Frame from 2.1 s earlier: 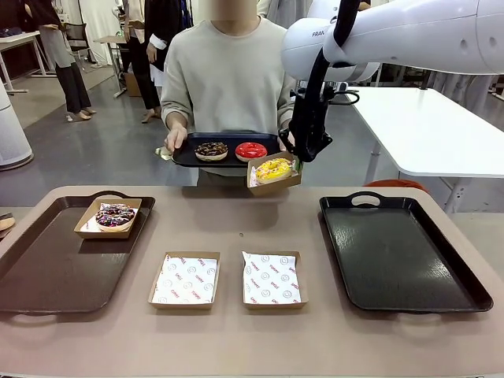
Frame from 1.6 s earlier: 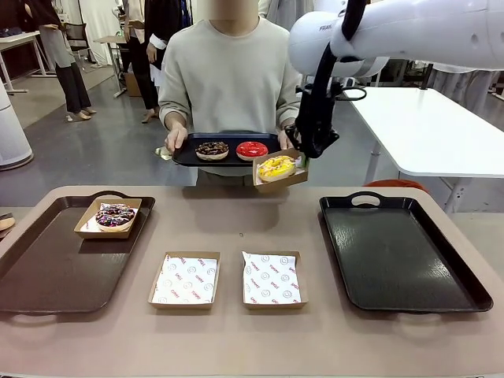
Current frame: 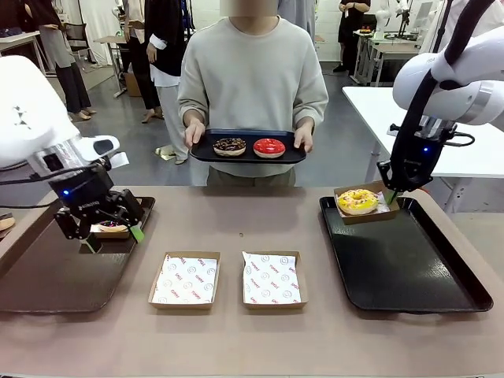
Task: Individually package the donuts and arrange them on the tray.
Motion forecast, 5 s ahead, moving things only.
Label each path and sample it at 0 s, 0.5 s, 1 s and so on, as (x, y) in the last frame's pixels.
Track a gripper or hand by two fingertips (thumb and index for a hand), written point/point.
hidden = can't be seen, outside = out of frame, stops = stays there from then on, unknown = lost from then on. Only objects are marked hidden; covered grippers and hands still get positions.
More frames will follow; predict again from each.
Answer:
yellow frosted donut: (358, 202) (358, 202) (358, 202) (358, 202) (358, 202) (362, 203) (367, 204) (381, 209) (384, 217) (380, 217) (380, 218)
paper-lined cardboard box: (366, 202) (365, 202) (365, 202) (365, 202) (365, 202) (371, 203) (376, 204) (390, 209) (393, 217) (388, 218) (388, 219)
robot's left gripper: (138, 240)/(99, 250) (156, 257)/(116, 260) (174, 274)/(135, 274) (178, 272)/(139, 273) (178, 275)/(139, 276) (178, 275)/(139, 276) (173, 282)/(133, 278) (178, 282)/(137, 277) (184, 281)/(145, 277) (184, 277)/(144, 275) (176, 278)/(151, 277)
robot's right gripper: (390, 202)/(389, 202) (389, 203)/(388, 203) (389, 203)/(388, 203) (389, 203)/(388, 203) (389, 203)/(388, 203) (389, 203)/(388, 203) (395, 201)/(394, 201) (413, 208)/(413, 208) (416, 216)/(416, 216) (411, 217)/(410, 217) (416, 217)/(403, 215)

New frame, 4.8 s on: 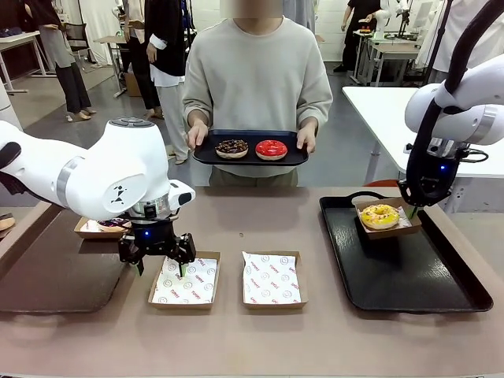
chocolate sprinkle donut: (232, 149) (230, 148) (228, 147) (227, 147) (227, 147) (227, 147) (227, 145) (227, 139) (228, 133) (223, 146) (210, 183)
paper-lined cardboard box: (186, 280) (186, 280) (186, 280) (185, 258) (184, 235) (184, 213) (192, 200) (194, 197) stops
hand on the left: (198, 144)/(192, 149) (197, 143)/(191, 148) (195, 143)/(188, 147) (195, 143)/(188, 147) (195, 143)/(188, 147) (194, 143)/(187, 146) (192, 135)/(183, 148) (199, 133)/(197, 142) (208, 131)/(215, 134) (206, 149)/(219, 151) (189, 183)/(202, 190)
robot's left gripper: (183, 275)/(144, 274) (169, 279)/(158, 278) (169, 279)/(158, 279) (164, 279)/(163, 279) (161, 249)/(160, 249) (159, 208)/(158, 208) (168, 192)/(168, 192) stops
robot's right gripper: (410, 217)/(410, 217) (421, 215)/(397, 210) (423, 212)/(396, 208) (429, 206)/(396, 200) (421, 201)/(402, 182) (474, 205)/(471, 176) outside outside stops

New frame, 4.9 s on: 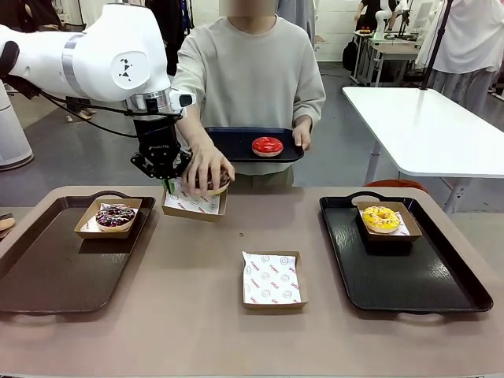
chocolate sprinkle donut: (211, 181) (207, 190) (202, 198) (202, 200) (201, 199) (176, 190) (116, 198) (75, 222) (61, 235) stops
paper-lined cardboard box: (195, 196) (195, 197) (195, 198) (195, 198) (195, 198) (169, 188) (107, 195) (63, 219) (49, 232) stops
red frosted donut: (267, 146) (267, 147) (266, 147) (258, 148) (256, 149) (263, 147) (270, 147) stops
small dark blue tray: (247, 145) (246, 146) (245, 146) (238, 148) (236, 148) (241, 147) (248, 146) stops
hand on the left: (190, 187)/(204, 195) (187, 167)/(193, 173) (184, 146)/(181, 151) (183, 143)/(177, 146) (181, 144)/(175, 147) (187, 143)/(180, 148) (194, 142)/(187, 147) stops
hand on the right: (298, 145)/(305, 150) (297, 145)/(304, 149) (296, 145)/(304, 149) (289, 146)/(297, 151) (287, 147)/(295, 152) (294, 146)/(302, 150) (301, 145)/(308, 150) stops
robot's left gripper: (171, 191)/(170, 191) (171, 191)/(170, 191) (171, 191)/(170, 191) (171, 191)/(170, 191) (171, 191)/(170, 191) (151, 179)/(151, 179) (74, 183)/(73, 183) (33, 212)/(33, 212) (20, 228)/(19, 229) stops
robot's right gripper: outside outside outside outside outside (479, 213)/(483, 185) (410, 197)/(394, 173) (344, 223)/(316, 211) (326, 253)/(295, 246) stops

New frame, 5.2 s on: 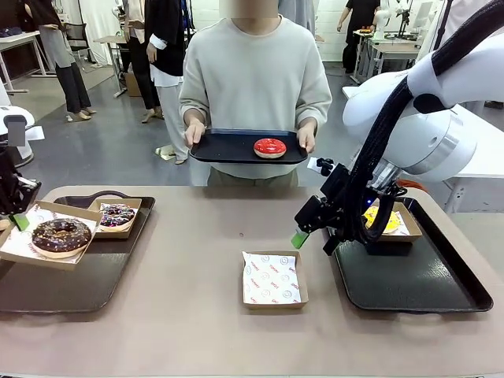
chocolate sprinkle donut: (61, 238) (46, 243) (39, 259) (42, 262) (44, 265) (47, 265) (50, 267) (50, 270) stops
paper-lined cardboard box: (48, 235) (36, 239) (31, 256) (33, 259) (34, 261) (37, 262) (40, 264) (40, 268) (41, 271) stops
paper-lined cardboard box: (274, 280) (274, 280) (274, 280) (274, 280) (274, 280) (274, 280) (274, 280) (275, 280) (276, 281) (276, 280) (273, 260)
robot's left gripper: (23, 229)/(22, 229) (9, 234)/(9, 234) (4, 249)/(4, 250) (6, 255)/(6, 255) (8, 256)/(8, 256) (10, 257)/(9, 257) (14, 261)/(14, 261) (23, 259)/(7, 260) (26, 262)/(6, 263) (34, 257)/outside (38, 236)/outside
robot's right gripper: (326, 254)/(296, 247) (328, 253)/(292, 256) (318, 268)/(279, 272) (318, 278)/(279, 280) (318, 282)/(278, 283) (325, 282)/(285, 281) (325, 282)/(285, 281) (309, 286)/(299, 286) (304, 286)/(303, 286) (304, 287)/(303, 287) (301, 266)/(300, 266)

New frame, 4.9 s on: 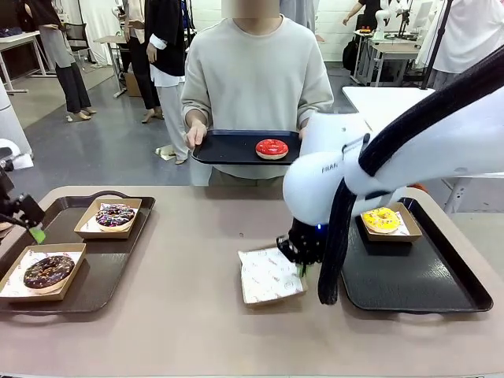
red frosted donut: (272, 150) (271, 150) (269, 148) (267, 147) (264, 146) (253, 141) (239, 154) (252, 173) (252, 174) (252, 175) (263, 178)
paper-lined cardboard box: (272, 275) (274, 202) (265, 171) (258, 173) (253, 175) (252, 174) (252, 175) (253, 176) (253, 176) (253, 176) (264, 180)
small dark blue tray: (250, 147) (250, 147) (248, 146) (246, 146) (244, 146) (243, 146) (243, 146) (243, 147) (238, 150) (233, 153) (233, 154)
hand on the left: (198, 144)/(191, 148) (198, 143)/(191, 148) (193, 139)/(187, 152) (230, 148)/(237, 148) (252, 153)/(266, 146) (240, 150)/(254, 143) (222, 166)/(233, 165) (232, 185)/(244, 187) (200, 162)/(201, 169) (180, 150)/(174, 158) (182, 151)/(176, 156)
hand on the right: (304, 146)/(311, 151) (303, 146)/(310, 151) (302, 146)/(309, 151) (301, 145)/(308, 151) (300, 144)/(306, 151) (299, 144)/(306, 152) (299, 145)/(306, 152) (299, 145)/(306, 152) (295, 145)/(302, 151) (291, 147)/(297, 153) (288, 149)/(295, 154)
robot's left gripper: (38, 244)/outside (3, 181)/outside outside outside outside stops
robot's right gripper: (302, 277)/(302, 277) (305, 201)/(305, 201) (290, 169)/(290, 169) (281, 170)/(280, 170) (277, 175)/(276, 175) (277, 174)/(276, 174) (277, 174)/(276, 174) (277, 175)/(276, 175) (277, 175)/(276, 175) (277, 175)/(276, 175) (283, 171)/(282, 171)

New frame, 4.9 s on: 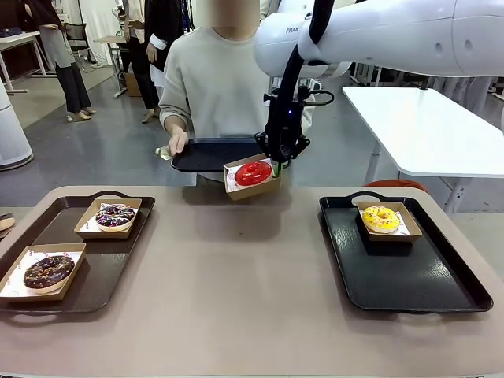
red frosted donut: (253, 174) (303, 195) (354, 215) (376, 226) (378, 231) (379, 239) (379, 248) (376, 261) (374, 273) stops
paper-lined cardboard box: (253, 176) (307, 196) (360, 216) (384, 226) (386, 230) (387, 236) (387, 246) (384, 259) (382, 273) stops
small dark blue tray: (230, 155) (245, 150) (260, 145) (287, 137) (320, 129) (349, 125) (373, 123) (390, 125) (407, 126) (422, 136) (426, 140)
hand on the left: (179, 151)/(172, 156) (193, 149)/(188, 155) (208, 146)/(204, 155) (241, 140)/(238, 149) (288, 134)/(285, 144) (336, 134)/(333, 142) (373, 133)/(371, 142) (393, 134)/(392, 142) (412, 135)/(413, 143) (425, 153)/(426, 161) (430, 157)/(431, 165)
hand on the right: (286, 150)/(292, 155) (298, 143)/(305, 148) (310, 135)/(317, 140) (324, 122)/(332, 126) (337, 112)/(345, 114) (345, 109)/(355, 110) (356, 108)/(366, 109) (369, 110)/(380, 111) (383, 113)/(394, 113) (402, 124)/(413, 123) (405, 127)/(416, 126)
robot's right gripper: (279, 174)/(278, 174) (333, 171)/(332, 170) (402, 214)/(401, 214) (417, 231)/(416, 231) (417, 229)/(416, 229) (417, 231)/(416, 231) (417, 251)/(417, 251) (411, 268)/(411, 268) (428, 268)/(393, 266) (427, 267)/(395, 264) (436, 256)/(394, 253)

